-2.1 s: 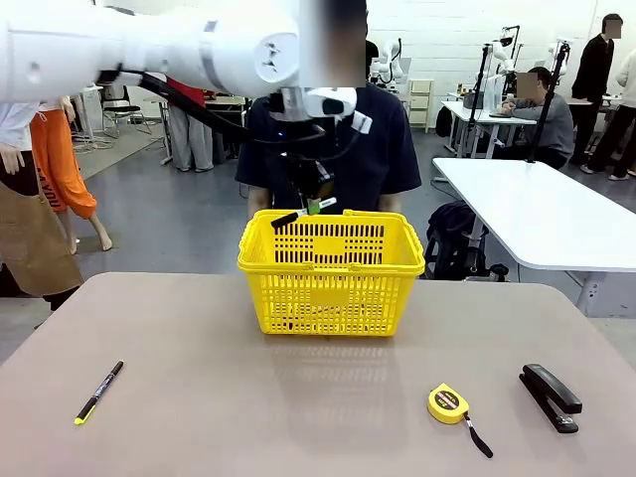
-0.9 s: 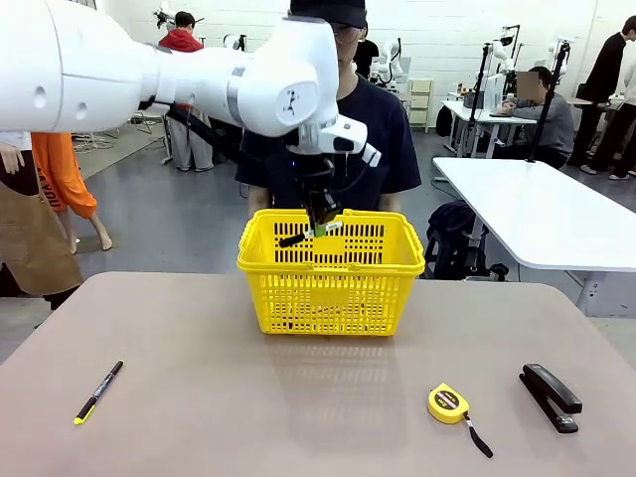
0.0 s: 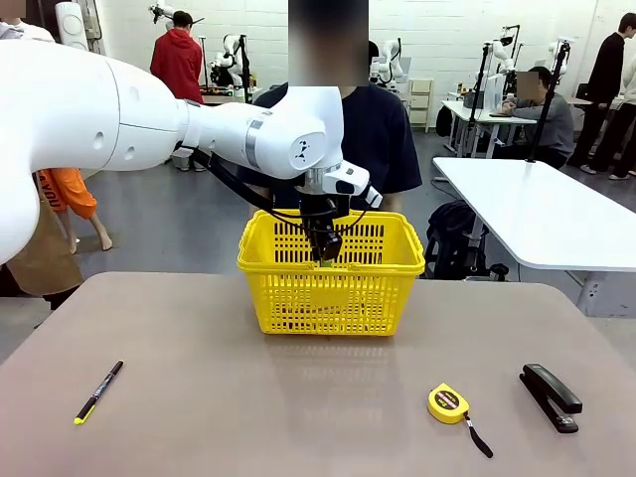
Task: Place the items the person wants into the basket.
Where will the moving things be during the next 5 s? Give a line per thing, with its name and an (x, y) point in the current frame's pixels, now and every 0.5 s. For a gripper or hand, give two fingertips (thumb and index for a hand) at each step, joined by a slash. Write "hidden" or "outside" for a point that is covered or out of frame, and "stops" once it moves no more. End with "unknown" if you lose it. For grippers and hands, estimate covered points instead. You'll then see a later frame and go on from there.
white marker with black cap: (313, 271) (319, 326) stops
robot's left gripper: (326, 269)/(319, 260) (328, 269)/(314, 251) (326, 265)/(308, 244) (297, 210)/(279, 191) (226, 254)/(211, 228) (229, 259)/(213, 233) (175, 202)/(169, 184) outside outside outside outside

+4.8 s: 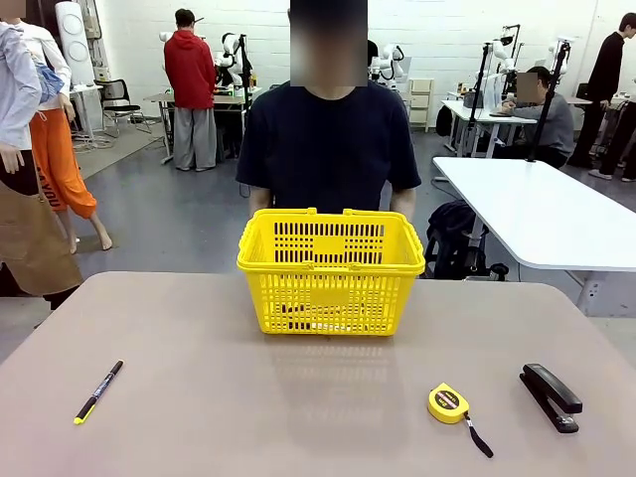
person's hand: outside (435, 148)/(447, 145) (435, 291)/(442, 327) (434, 288)/(446, 322) (431, 288)/(444, 321) (429, 287)/(442, 319) (429, 287)/(443, 318) (436, 294)/(449, 320) (436, 295)/(449, 320) (436, 295)/(449, 320) (432, 278)/(444, 300)
robot's right gripper: outside outside outside outside outside (509, 250)/(476, 255) (513, 281)/(480, 297) (515, 282)/(482, 297) (472, 321)/(437, 339) (459, 365)/(424, 385) (456, 380)/(422, 401)

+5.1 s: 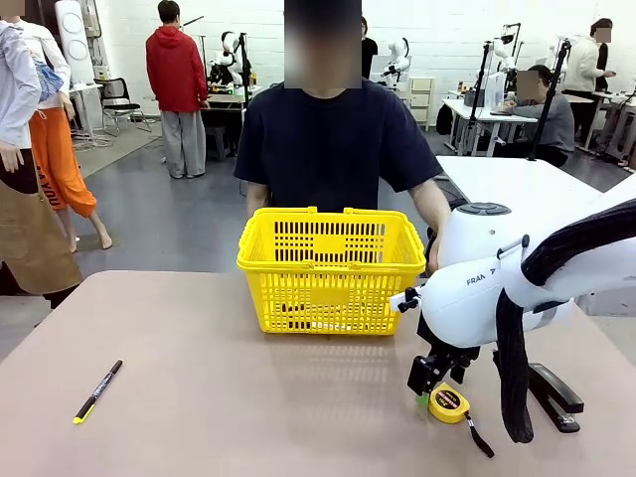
yellow tape measure: (449, 405) (449, 405) (449, 406) (449, 409) (448, 411) (453, 385) (459, 322) (440, 276) (406, 250) (372, 223) (370, 237)
robot's right gripper: (455, 382)/(422, 403) (453, 386)/(418, 409) (460, 400)/(422, 424) (460, 402)/(425, 424) (458, 407)/(433, 423) (460, 398)/(434, 414) (483, 327)/(452, 347) (431, 215)/(406, 235) (387, 192)/(366, 206) (372, 217)/(353, 228) (374, 225)/(356, 236)

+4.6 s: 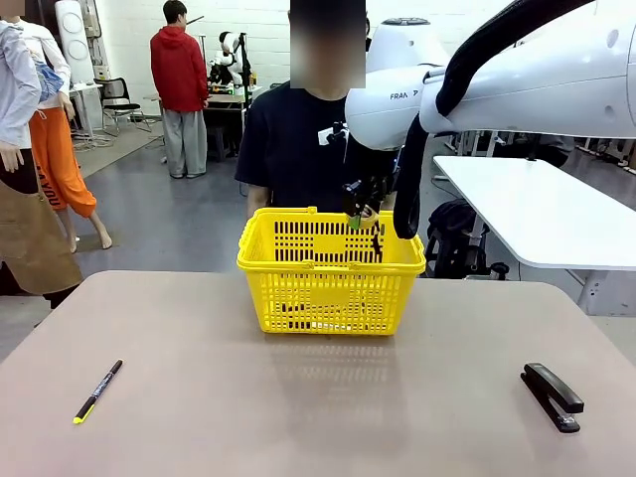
yellow tape measure: (365, 218) (371, 242) (375, 260) (371, 265) (366, 315) stops
robot's right gripper: (372, 216)/(353, 227) (377, 237)/(359, 249) (385, 262)/(368, 275) (377, 249)/(362, 260) (374, 247)/(352, 262) (374, 243)/(351, 259) (432, 234)/(402, 254) (464, 258)/(432, 279) (464, 258)/(432, 279) (481, 280)/(449, 301) (468, 261)/(436, 282)

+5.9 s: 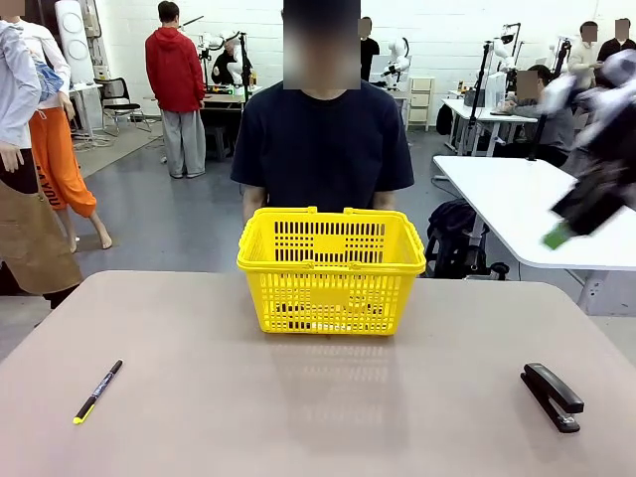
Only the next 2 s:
robot's right gripper: (535, 223)/(520, 250) outside outside outside outside

